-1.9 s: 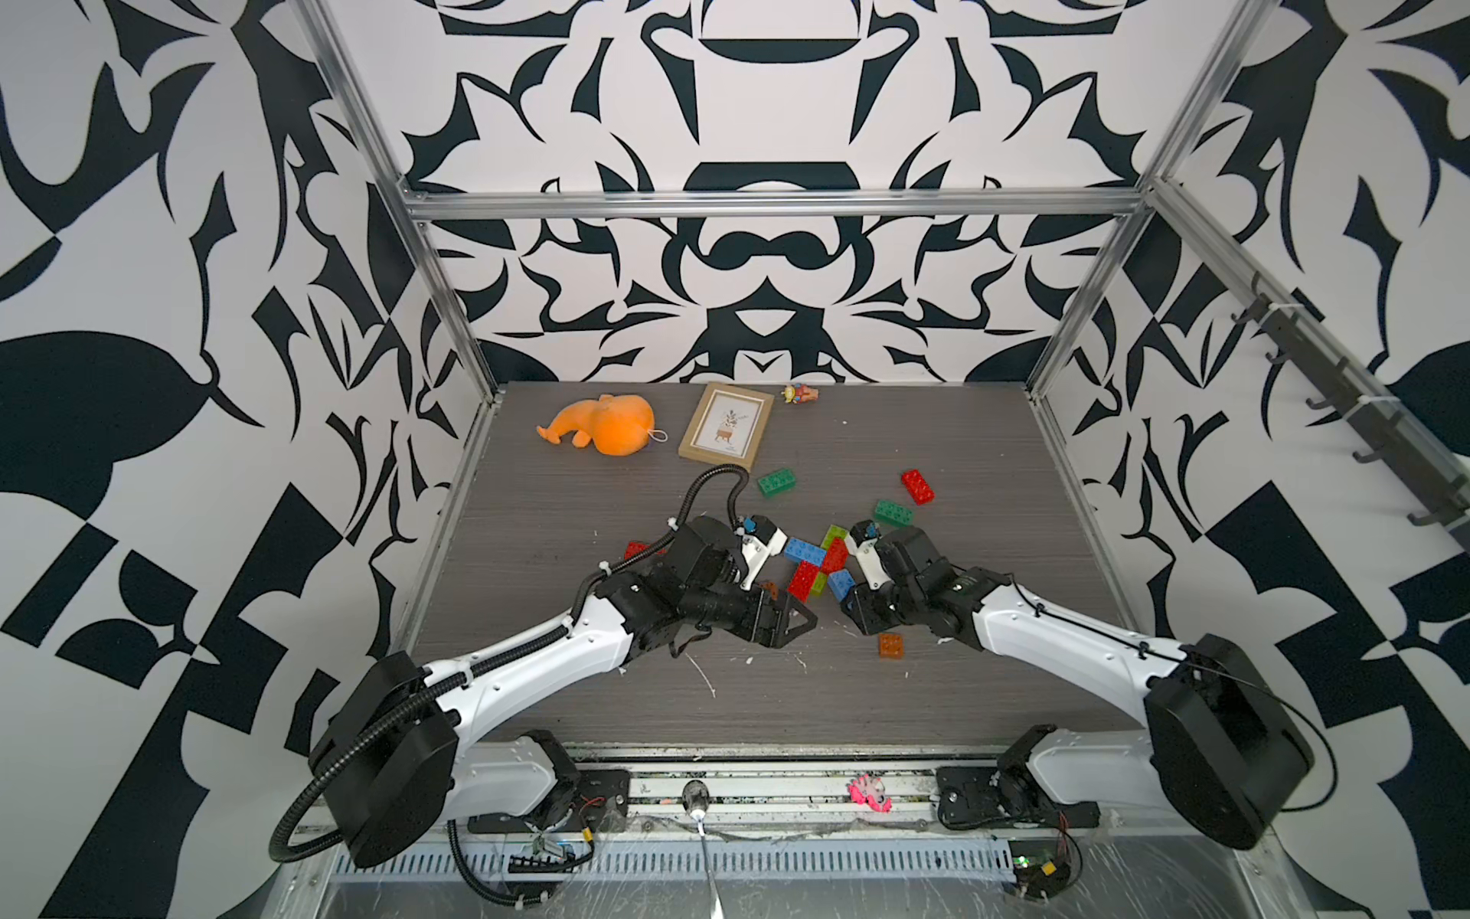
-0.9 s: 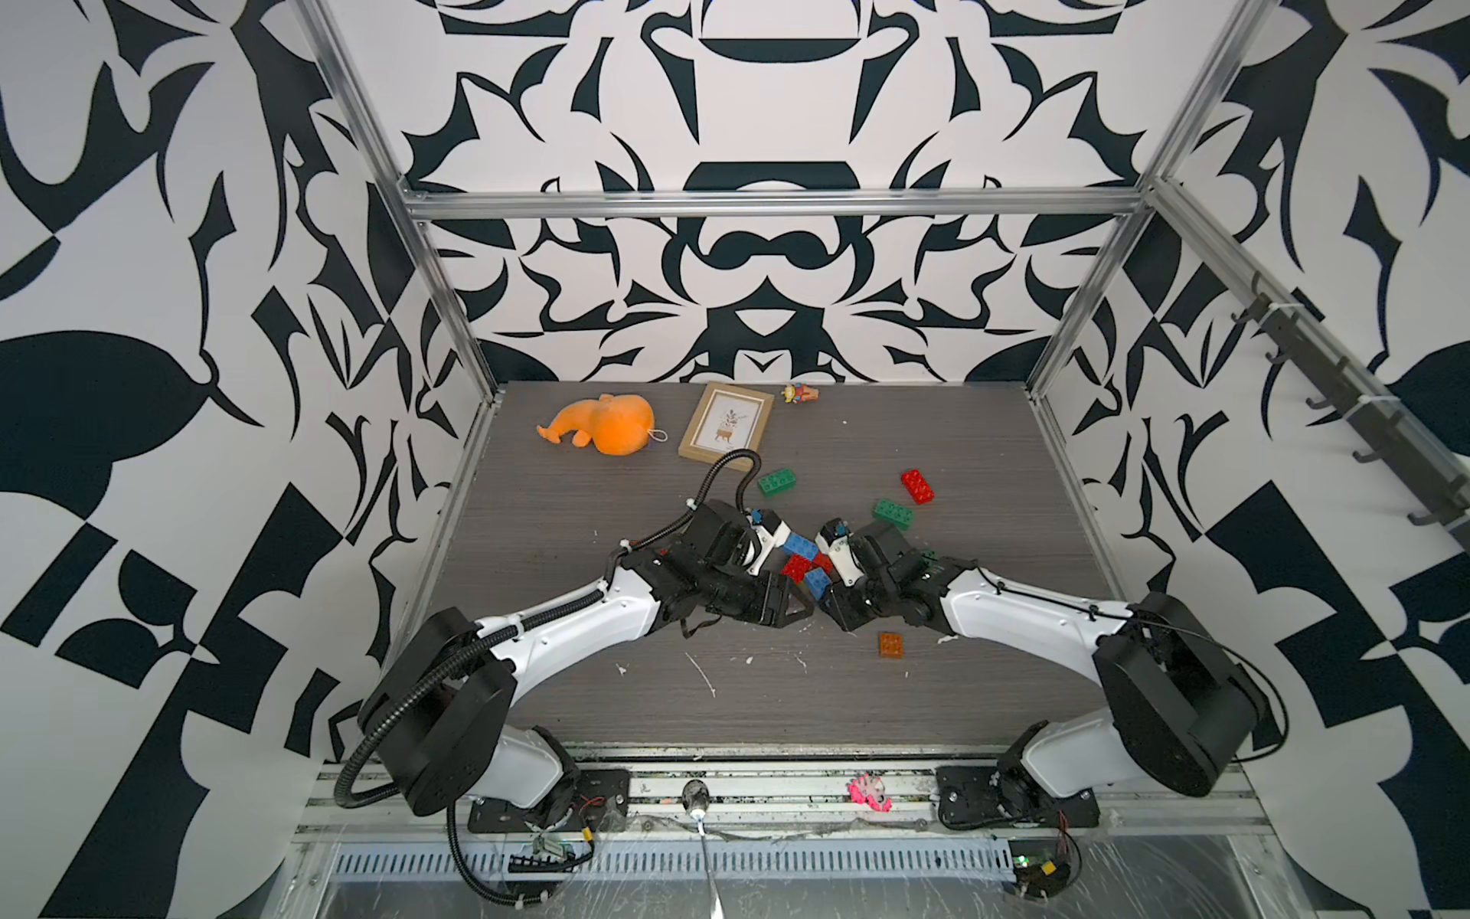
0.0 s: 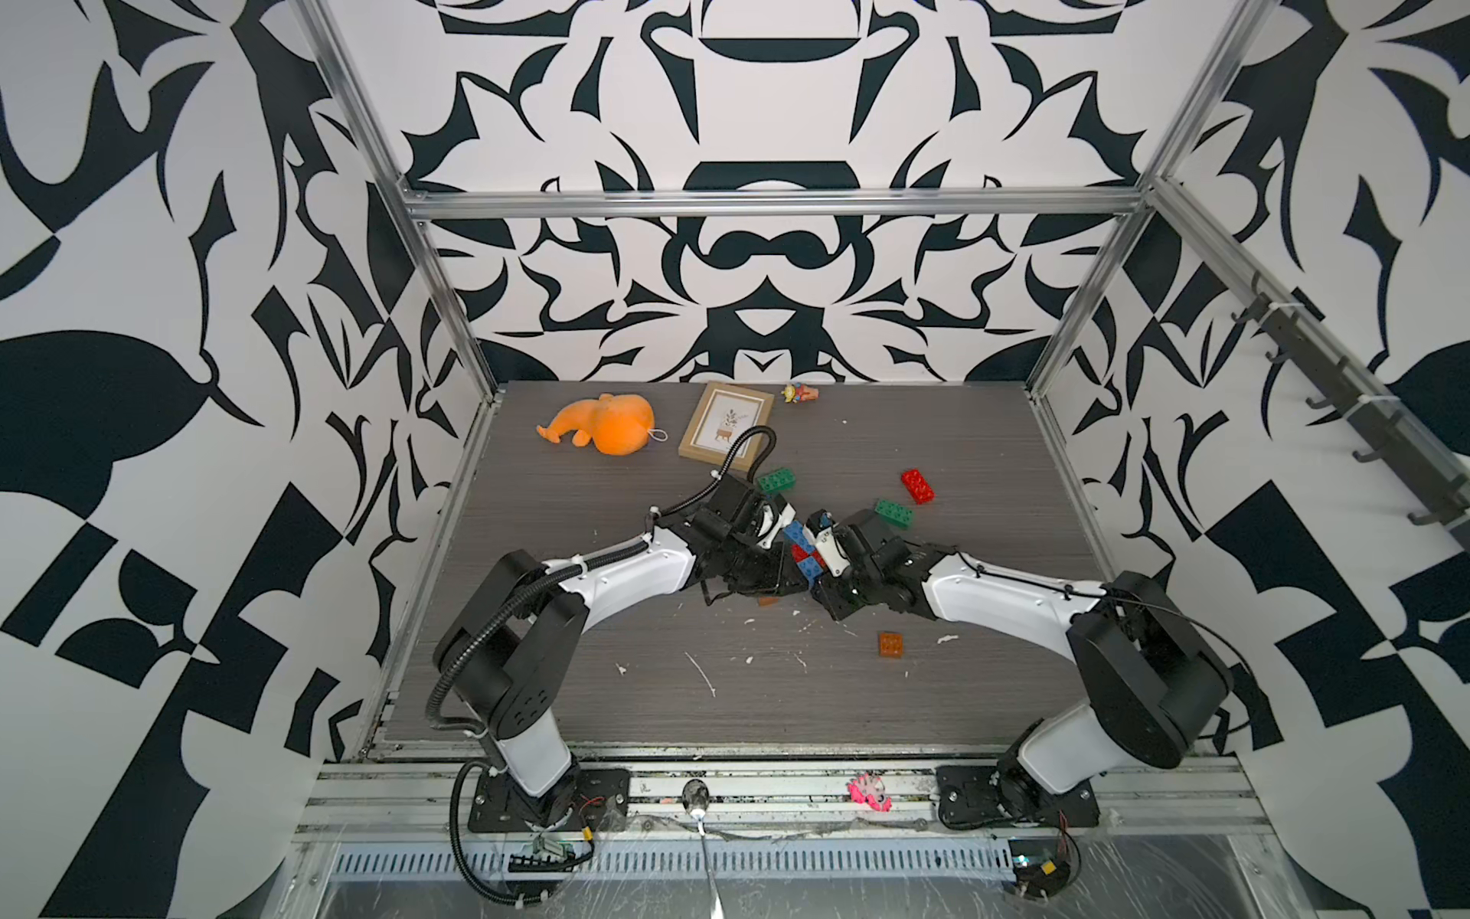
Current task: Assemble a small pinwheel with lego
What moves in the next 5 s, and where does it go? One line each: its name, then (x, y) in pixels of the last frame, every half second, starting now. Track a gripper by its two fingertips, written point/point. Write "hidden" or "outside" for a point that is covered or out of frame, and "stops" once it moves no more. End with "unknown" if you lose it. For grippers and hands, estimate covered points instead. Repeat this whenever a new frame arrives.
left gripper: (806, 586)/(795, 565) (808, 567)/(800, 546) (810, 566)/(803, 544) (816, 560)/(807, 540) (818, 558)/(808, 538) (818, 558)/(808, 538) (818, 557)/(808, 537) (818, 554)/(808, 536) (816, 533)/(805, 515) (795, 538)/(789, 521) (784, 570)/(778, 557)
right gripper: (811, 590)/(825, 577) (809, 588)/(827, 579) (811, 588)/(827, 579) (811, 586)/(829, 579) (811, 586)/(829, 579) (811, 586)/(829, 579) (810, 584)/(828, 578) (809, 582)/(827, 577) (808, 581)/(827, 571) (854, 592)/(867, 575) (881, 643)/(895, 627)

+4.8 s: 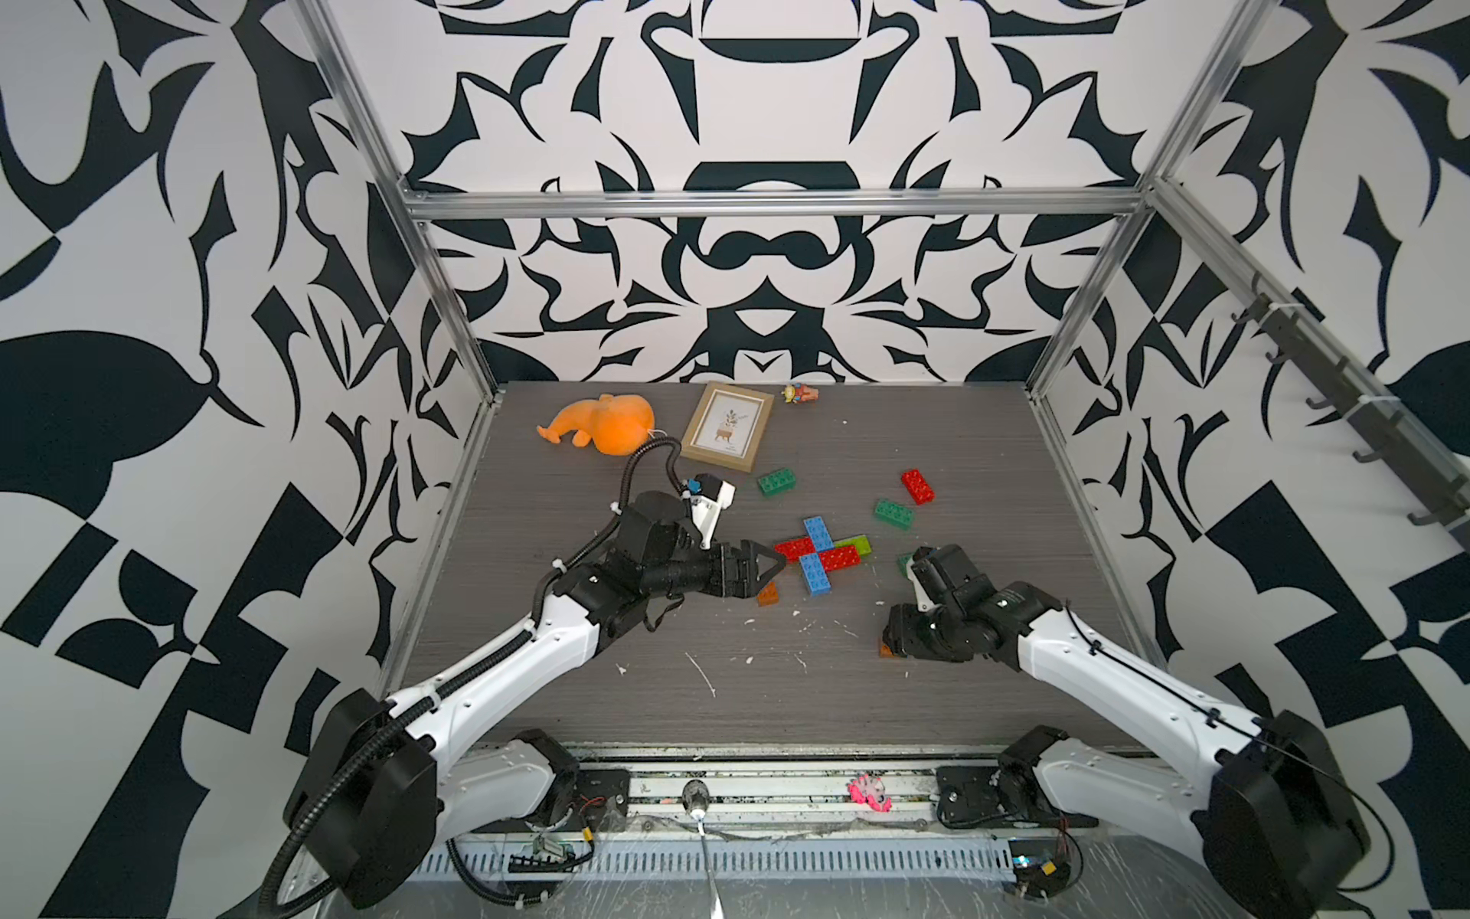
left gripper: (786, 567)/(779, 554) (781, 576)/(776, 563) (779, 582)/(774, 568) (778, 584)/(773, 571) (774, 587)/(770, 574) (771, 590)/(766, 578) (768, 596)/(762, 584) (770, 604)/(762, 592) (777, 612)/(766, 601) stops

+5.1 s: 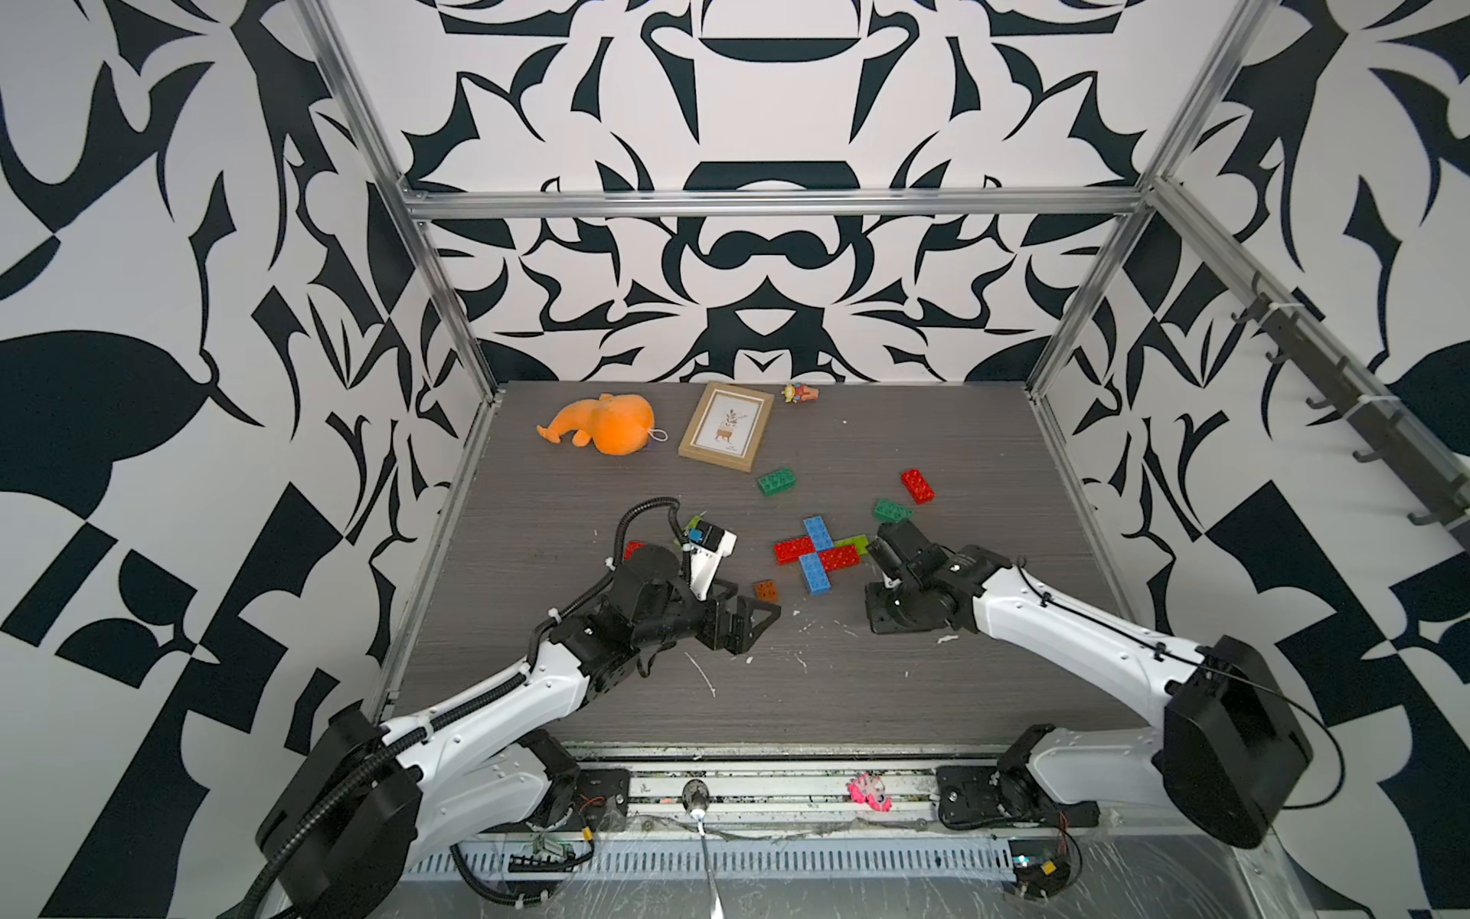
right gripper: (868, 625)/(889, 620) (820, 558)/(841, 554) (811, 554)/(831, 549) stops

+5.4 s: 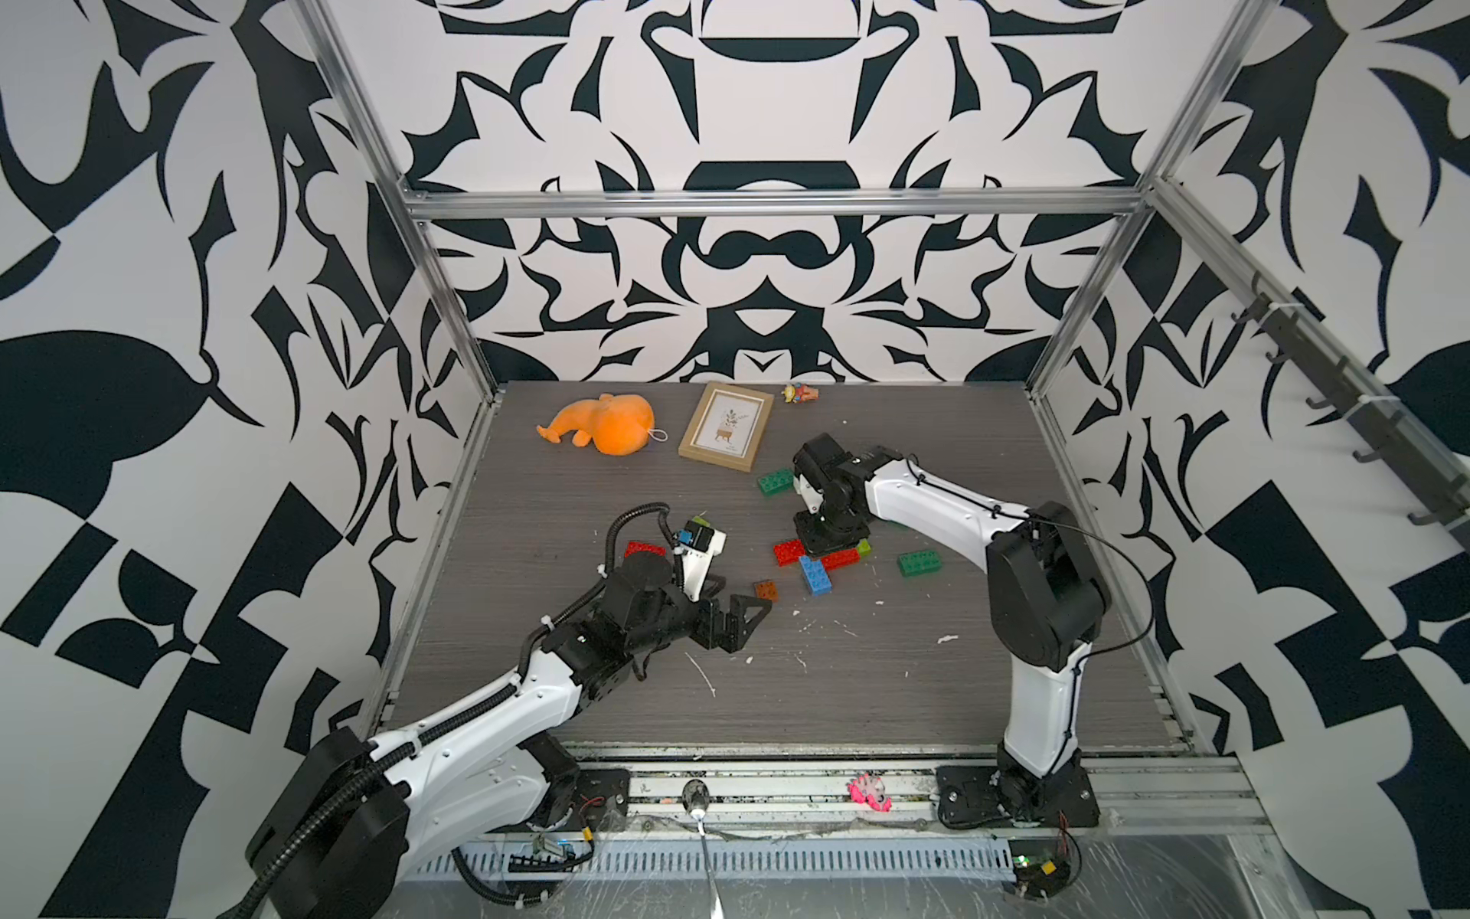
red and blue lego pinwheel: (820, 554) (829, 565) (841, 579) (836, 581) (834, 584) (834, 584) (834, 584) (831, 589) (823, 601) stops
left gripper: (772, 607)/(765, 597) (772, 607)/(765, 597) (772, 607)/(765, 597) (772, 607)/(765, 597) (772, 607)/(765, 597) (769, 607)/(763, 597) (774, 612)/(765, 602) (775, 615)/(766, 603) (773, 612)/(764, 601) (761, 622)/(752, 610) (746, 636)/(738, 625)
right gripper: (808, 551)/(829, 547) (813, 563)/(834, 558) (825, 574)/(845, 570) (820, 577)/(841, 572) (802, 565)/(838, 558) (850, 528)/(877, 528) (851, 551)/(879, 550) (854, 583)/(875, 574) (859, 628)/(862, 600) (839, 630)/(834, 597) (808, 608)/(806, 580)

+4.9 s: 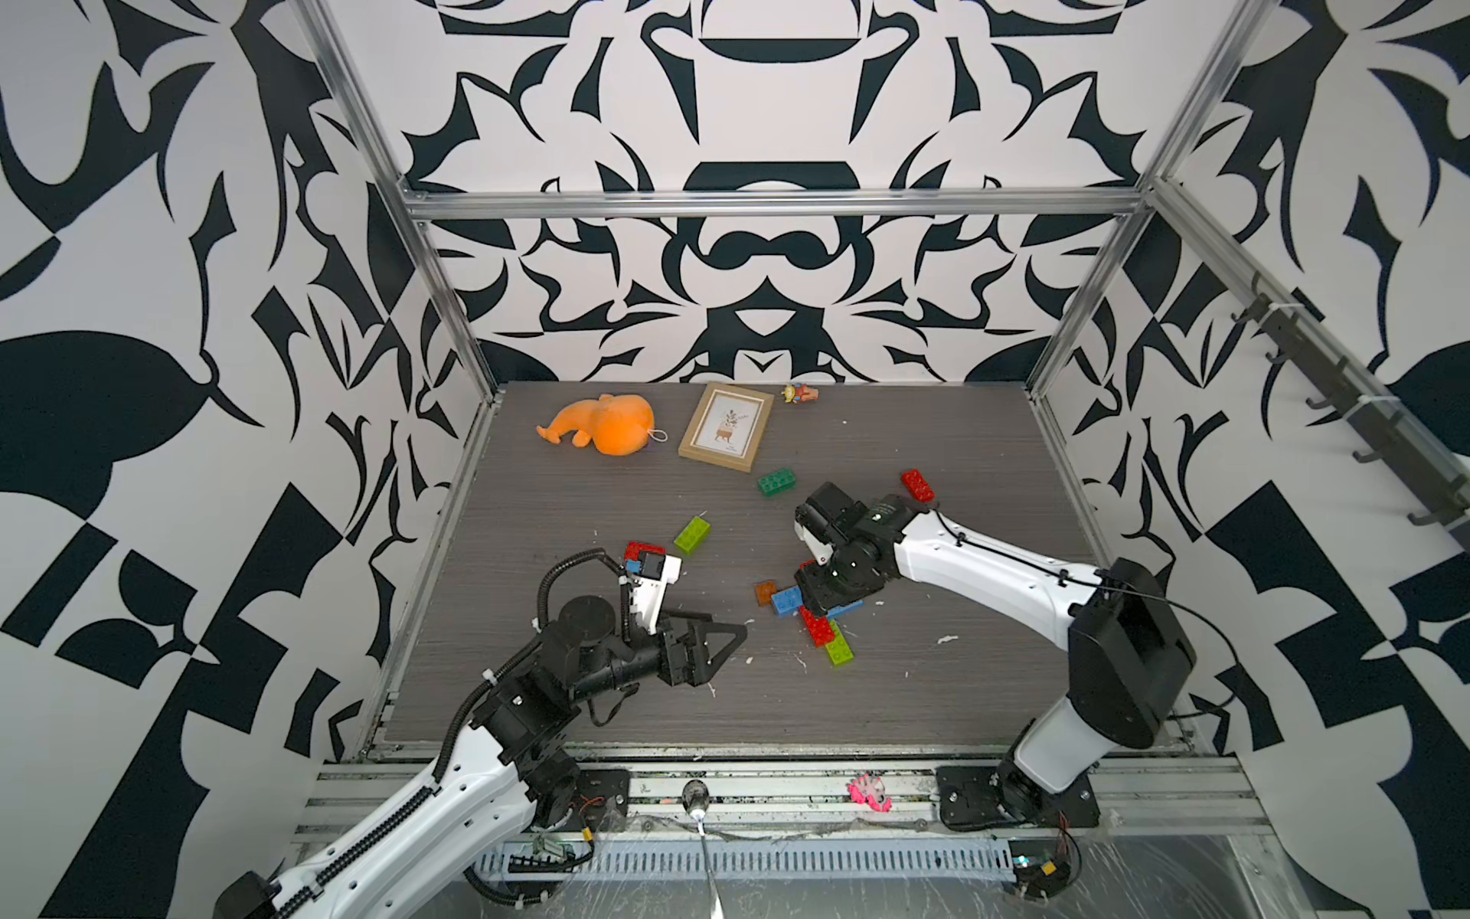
red and blue lego pinwheel: (820, 607) (820, 607) (820, 604) (828, 540) (834, 489) stops
left gripper: (746, 636)/(737, 625) (749, 636)/(740, 625) (746, 636)/(740, 625) (749, 633)/(741, 621) (752, 630)/(743, 618) (756, 632)/(747, 621) (760, 635)/(752, 623) (767, 639)/(759, 627) (782, 647)/(773, 635) (776, 639)/(769, 630) (772, 639)/(763, 630)
right gripper: (808, 609)/(804, 579) (808, 602)/(825, 593) (811, 600)/(827, 590) (818, 528)/(837, 524) (830, 475)/(850, 473) (859, 495)/(873, 485) (889, 515)/(896, 496) (908, 532)/(912, 508) (892, 542)/(907, 528) (896, 557)/(926, 571) (900, 552)/(928, 566)

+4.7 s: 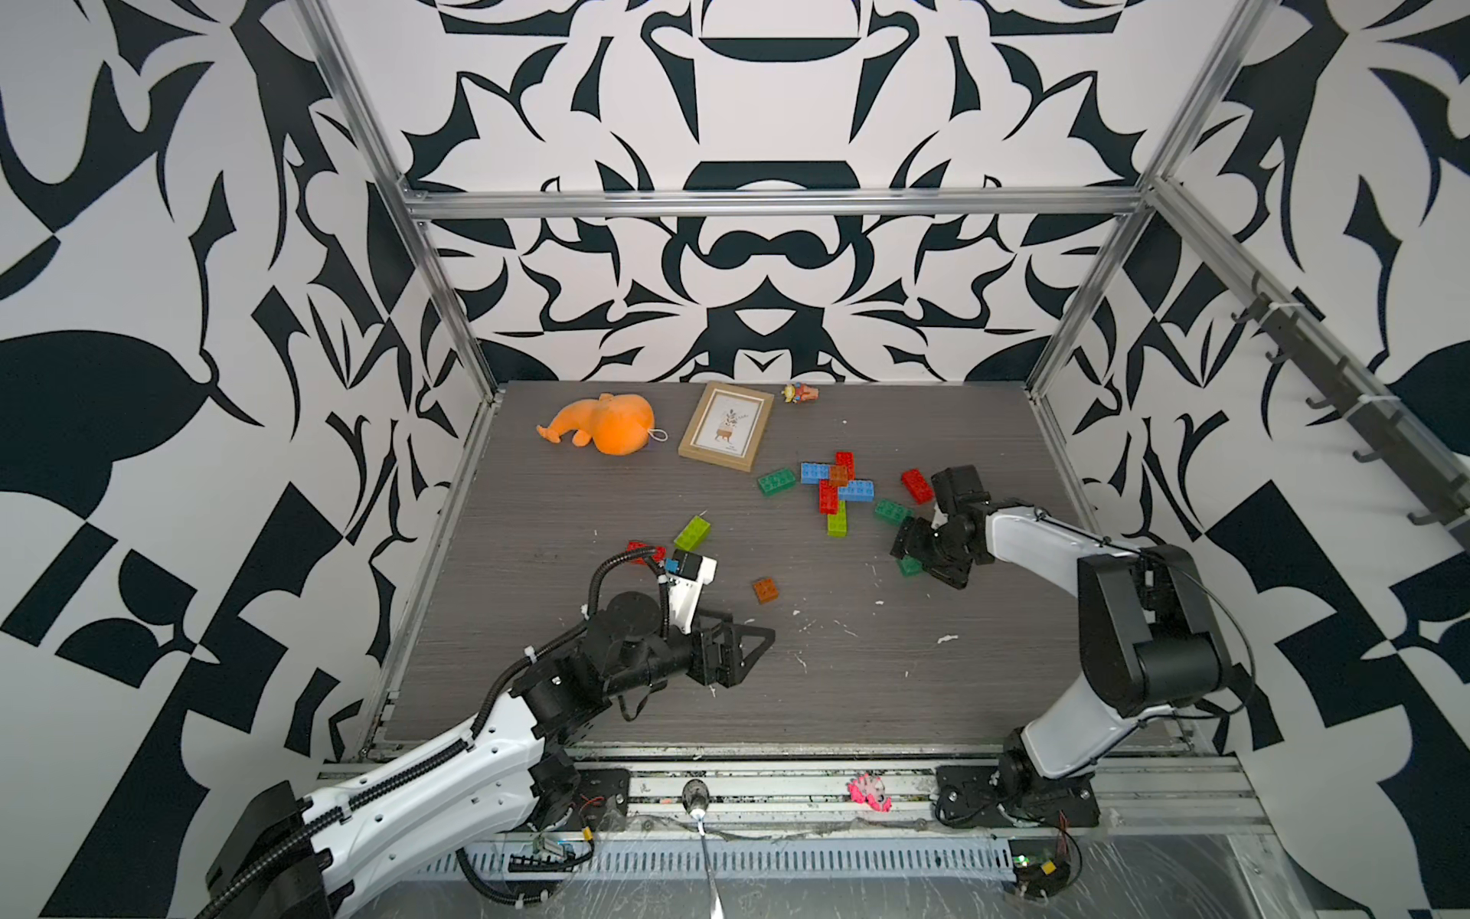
dark green lego brick: (919, 563) (916, 561) (855, 593) (838, 597) stops
right gripper: (896, 554)/(928, 570) (903, 551)/(928, 563) (838, 593)/(866, 595) (829, 580)/(858, 579) (842, 545)/(873, 543) (858, 529)/(890, 526) (873, 512)/(907, 510) (871, 525)/(909, 522) (871, 537)/(910, 532) stops

